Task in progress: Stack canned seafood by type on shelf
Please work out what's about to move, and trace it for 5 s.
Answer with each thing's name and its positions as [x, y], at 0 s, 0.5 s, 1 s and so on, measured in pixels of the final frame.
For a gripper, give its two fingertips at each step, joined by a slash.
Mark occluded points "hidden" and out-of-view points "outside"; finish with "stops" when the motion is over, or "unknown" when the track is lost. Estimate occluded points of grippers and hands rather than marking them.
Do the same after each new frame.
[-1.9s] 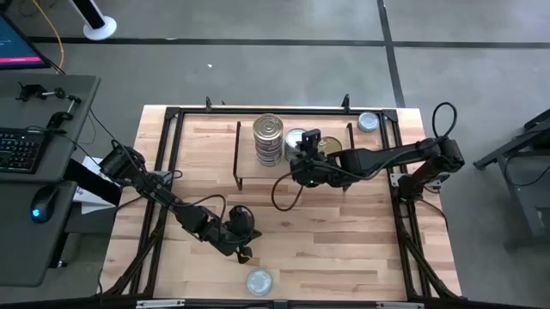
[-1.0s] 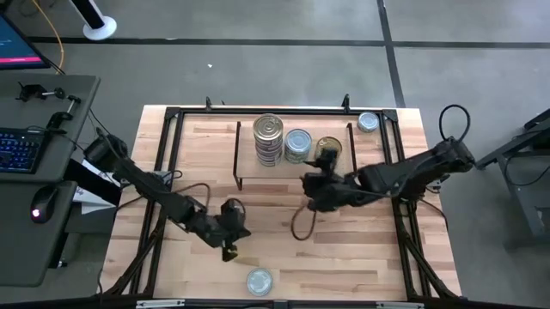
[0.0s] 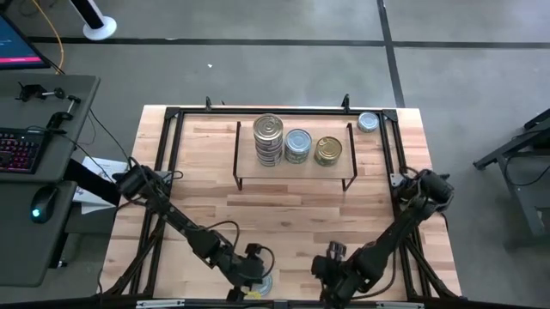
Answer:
silver can with green label: [259, 282] [260, 283] [266, 274] [272, 265] [279, 252] [283, 240] [282, 241] [281, 241] [280, 243] [276, 245] [270, 247]
robot's left gripper: [262, 284]/[262, 284] [262, 276]/[262, 276] [257, 281]/[257, 281] [262, 277]/[262, 277] [284, 241]/[284, 241] [277, 246]/[277, 246] [276, 244]/[276, 244] [276, 238]/[276, 238] [273, 241]/[273, 241] [268, 247]/[268, 247] [264, 250]/[264, 250]
robot's right gripper: [318, 274]/[318, 274] [314, 270]/[314, 270] [310, 285]/[310, 285] [309, 255]/[309, 255] [313, 234]/[313, 234] [300, 246]/[300, 246] [299, 247]/[299, 247] [297, 237]/[297, 237] [293, 239]/[293, 239] [286, 248]/[286, 248] [280, 246]/[280, 246]

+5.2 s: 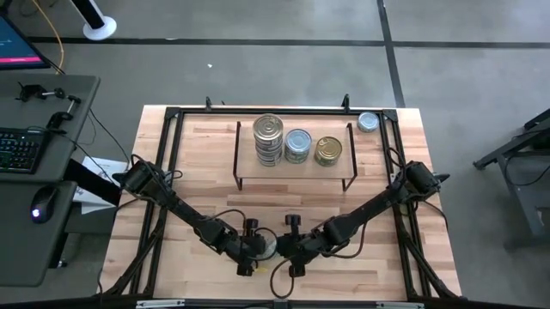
silver can with green label: [267, 248] [271, 247] [275, 246] [279, 245] [280, 220] [281, 195] [282, 171] [293, 151] [298, 140] stops
robot's left gripper: [264, 249]/[264, 249] [260, 246]/[260, 246] [233, 237]/[233, 237] [232, 241]/[232, 241] [233, 244]/[233, 244] [233, 243]/[233, 243] [237, 235]/[237, 235] stops
robot's right gripper: [276, 246]/[276, 246] [273, 242]/[273, 242] [272, 251]/[272, 247] [282, 253]/[276, 236] [284, 255]/[278, 239] [275, 249]/[272, 242] [282, 181]/[282, 174] [303, 149]/[303, 143] [300, 151]/[299, 141] [302, 160]/[301, 147] [326, 205]/[327, 194]

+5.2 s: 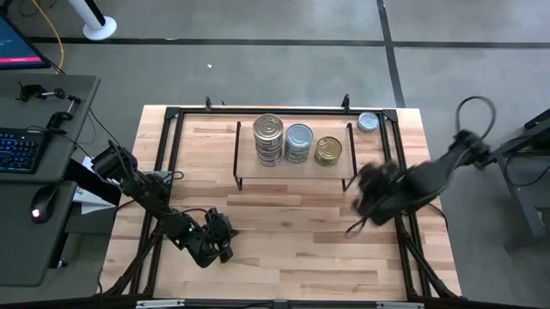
robot's left gripper: [238, 233]/[238, 233] [241, 242]/[241, 242] [254, 233]/[254, 233] [260, 225]/[260, 225] [253, 231]/[253, 231] [245, 229]/[245, 229] stops
robot's right gripper: [356, 188]/[357, 186] [384, 139]/[384, 139] [375, 116]/[375, 116] [363, 131]/[363, 131] [372, 129]/[372, 129] [373, 126]/[373, 126] [368, 126]/[368, 126] [363, 137]/[363, 137] [376, 151]/[376, 151] [375, 163]/[375, 163] [380, 175]/[380, 175]

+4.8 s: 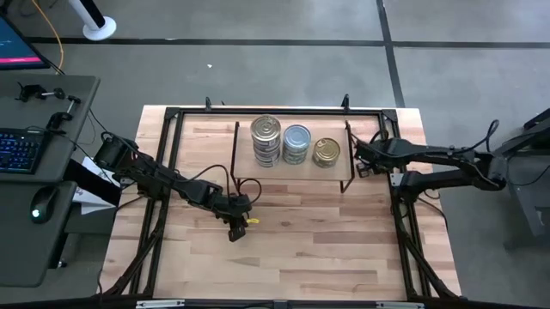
silver can with green label: [297, 140] [293, 141] [289, 142] [289, 142] [289, 142] [287, 144] stops
small flat silver can: hidden hidden hidden hidden hidden hidden hidden [349, 256] [320, 253] [282, 235] [275, 228]
wooden shelf with black frame: [292, 156] [288, 158] [284, 159] stops
silver can with teal label: [296, 146] [292, 147] [288, 149] stops
robot's left gripper: [247, 226]/[247, 226] [247, 226]/[247, 226] [245, 227]/[245, 227] [242, 225]/[242, 225] [243, 223]/[243, 223] [243, 225]/[243, 225] [258, 229]/[258, 229] [259, 240]/[259, 240] [249, 248]/[249, 248] [249, 248]/[249, 248] [259, 235]/[259, 235]
robot's right gripper: [380, 171]/[380, 171] [378, 176]/[378, 176] [358, 175]/[358, 175] [361, 187]/[361, 187] [365, 206]/[365, 206] [370, 227]/[370, 227] [378, 238]/[378, 238] [365, 252]/[365, 252] [327, 266]/[327, 266] [275, 240]/[275, 240] [301, 241]/[301, 241]

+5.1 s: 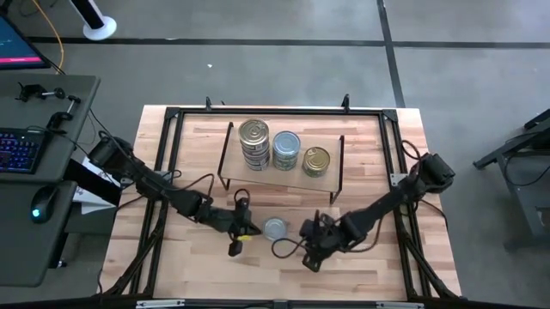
small flat silver can: [275, 228] [275, 228] [275, 229] [274, 229] [274, 229] [274, 229] [281, 234] [284, 235] [284, 229] [284, 218] [284, 207]
robot's left gripper: [261, 234]/[261, 234] [262, 233]/[262, 233] [267, 232]/[267, 232] [256, 227]/[256, 227] [259, 230]/[259, 230] [263, 230]/[263, 230] [269, 231]/[269, 231] [276, 237]/[276, 237] [276, 237]/[276, 237] [267, 224]/[267, 224] [277, 207]/[277, 207]
robot's right gripper: [305, 244]/[305, 244] [288, 234]/[288, 234] [285, 227]/[285, 227] [284, 229]/[284, 229] [282, 228]/[282, 228] [285, 230]/[285, 230] [288, 237]/[288, 237] [290, 238]/[290, 238] [291, 242]/[291, 242] [290, 238]/[290, 238] [289, 212]/[289, 212]

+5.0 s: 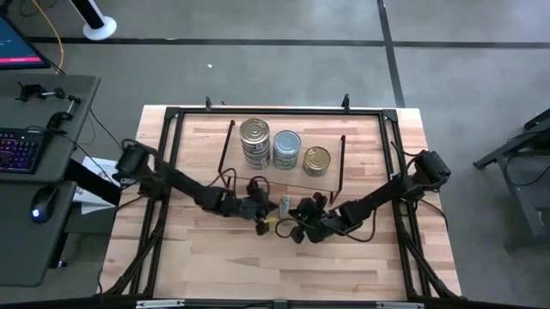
small flat silver can: [284, 207] [281, 217] [285, 237] [285, 242] [286, 242] [287, 242] [287, 243] hidden hidden hidden [316, 143]
robot's left gripper: [277, 207]/[277, 207] [281, 223]/[281, 223] [282, 241]/[282, 241] [282, 242]/[282, 242] [281, 244]/[281, 244] [281, 244]/[281, 244] [265, 238]/[265, 238] [247, 236]/[247, 236] [245, 240]/[245, 240] [242, 224]/[242, 224] [241, 203]/[241, 203]
robot's right gripper: [289, 212]/[289, 212] [287, 216]/[287, 216] [288, 234]/[288, 234] [291, 240]/[291, 240] [290, 240]/[290, 240] [297, 239]/[297, 239] [294, 251]/[292, 243] [297, 249]/[282, 238] [294, 248]/[280, 240] [296, 235]/[291, 229] [315, 151]/[319, 144]

